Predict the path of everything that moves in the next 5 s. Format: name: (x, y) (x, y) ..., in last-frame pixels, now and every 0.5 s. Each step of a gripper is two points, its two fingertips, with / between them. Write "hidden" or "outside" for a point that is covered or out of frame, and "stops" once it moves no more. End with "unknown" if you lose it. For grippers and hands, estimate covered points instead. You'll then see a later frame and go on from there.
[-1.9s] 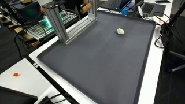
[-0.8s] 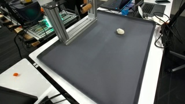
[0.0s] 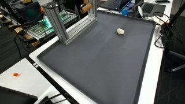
wooden dough roller: (86, 5) (86, 5) (86, 5) (86, 5) (86, 5) (90, 3) (100, 2) (113, 3) (115, 4) (119, 8) (122, 15)

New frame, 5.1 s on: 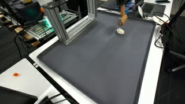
wooden dough roller: (123, 16) (123, 21) (122, 24) (120, 24) (119, 25) (120, 25) (121, 25) (122, 25) (123, 26) (120, 26) (116, 26)
black robot gripper: (121, 4)/(123, 2) (122, 11)/(124, 9) (121, 14)/(123, 12) (119, 15)/(122, 12) (118, 15)/(121, 12) (119, 15)/(122, 12) (120, 15)/(122, 12) (121, 15)/(123, 13) (121, 16)/(123, 13) (119, 16)/(121, 14) (116, 17)/(119, 14)

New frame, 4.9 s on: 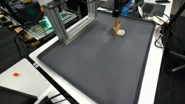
wooden dough roller: (116, 26) (114, 26) (118, 26) (120, 27) (120, 27) (120, 27) (119, 26) (119, 25) (118, 24) (118, 23) (119, 25)
black robot gripper: (116, 16)/(119, 14) (114, 17)/(117, 15) (116, 17)/(120, 14) (117, 17)/(123, 15) stops

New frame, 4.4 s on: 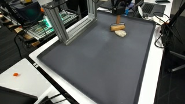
wooden dough roller: (118, 23) (119, 24) (120, 25) (121, 27) (121, 27) (120, 26) (119, 25) (118, 24) stops
black robot gripper: (115, 14)/(123, 13) (116, 14)/(124, 14) (117, 15)/(125, 14) (118, 16)/(125, 15) (118, 16)/(126, 16) (118, 15)/(125, 15) (117, 14)/(124, 14) (116, 13)/(123, 12) stops

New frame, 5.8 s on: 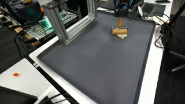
black robot gripper: (117, 16)/(125, 15) (118, 17)/(125, 17) (118, 17)/(126, 17) (117, 17)/(125, 17) (117, 16)/(125, 16) (116, 16)/(124, 16) (116, 16)/(124, 16) (116, 16)/(124, 15) (116, 15)/(123, 14) (115, 14)/(122, 13) (114, 13)/(122, 12)

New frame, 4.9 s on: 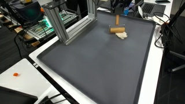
wooden dough roller: (117, 25) (120, 23) (120, 19) (113, 13) (108, 11) (103, 8) (103, 9) (100, 8) (95, 5) (91, 4) (88, 3)
black robot gripper: (114, 13)/(121, 13) (115, 11)/(122, 10) (114, 7)/(121, 5) (109, 2)/(114, 0) outside outside outside outside outside outside outside

